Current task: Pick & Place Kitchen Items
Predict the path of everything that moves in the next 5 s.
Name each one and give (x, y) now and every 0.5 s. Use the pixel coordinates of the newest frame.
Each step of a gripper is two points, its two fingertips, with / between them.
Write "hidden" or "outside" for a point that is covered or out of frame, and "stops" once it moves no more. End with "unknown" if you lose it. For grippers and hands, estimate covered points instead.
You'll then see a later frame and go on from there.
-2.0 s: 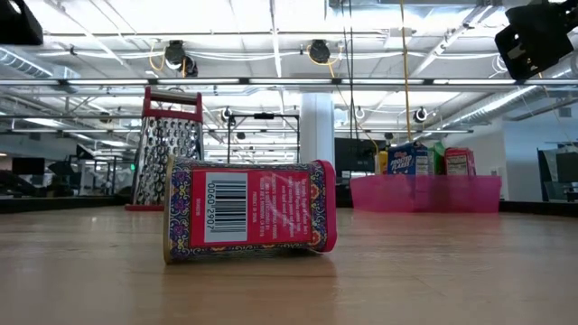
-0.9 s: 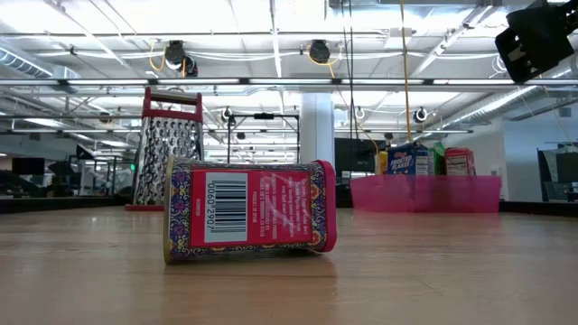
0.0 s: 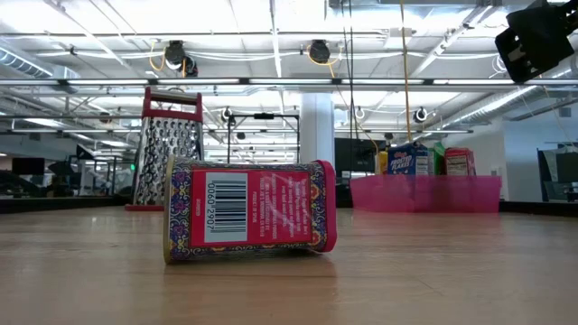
smoked paprika tin: (250, 211) (250, 211) (250, 211) (250, 211) (250, 211) (249, 192) (246, 191) (241, 185) (292, 114) (388, 40) (409, 18)
robot's left gripper: outside outside (148, 47)/(144, 12) (213, 124)/(227, 61) (243, 151)/(271, 67) (248, 185)/(278, 141) (236, 237)/(263, 239) (236, 233)/(252, 229) (281, 173)/(296, 160) (408, 63)/(430, 35) (429, 31)/(451, 3)
robot's right gripper: outside/(513, 20) outside/(513, 21) outside/(514, 24) outside/(514, 25) outside/(513, 25) outside/(512, 26) outside/(503, 37) outside/(504, 41) outside/(504, 41) outside/(498, 22) outside/(459, 18)

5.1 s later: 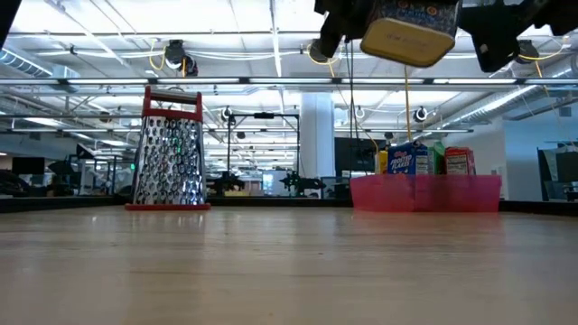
smoked paprika tin: (413, 14) (417, 7) (414, 14) (416, 15) (448, 23) (527, 45) hidden hidden hidden hidden hidden
robot's left gripper: (433, 22)/outside (435, 15)/outside (430, 26)/(451, 0) (428, 30)/outside (386, 29)/outside (361, 37)/(377, 2) stops
robot's right gripper: outside/(450, 17) outside/(431, 4) outside/(413, 15) outside/(414, 13) outside/(440, 7) outside/(538, 14) outside outside outside outside outside

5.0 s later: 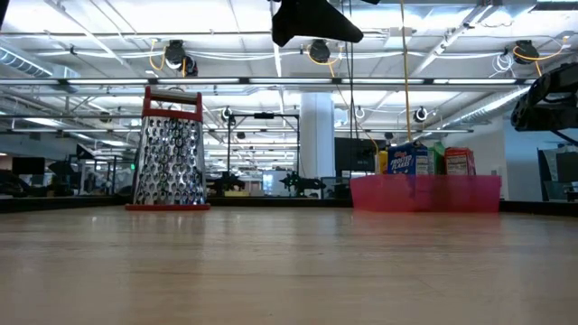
robot's left gripper: (362, 36)/outside (364, 33)/outside (364, 33)/outside (362, 39)/(382, 13) (331, 105)/(348, 91) (223, 116)/(229, 100) (159, 132)/(156, 117) stops
robot's right gripper: outside outside outside outside/(495, 11) (435, 78)/(430, 83) (431, 121)/(430, 124) (441, 117)/(439, 120) stops

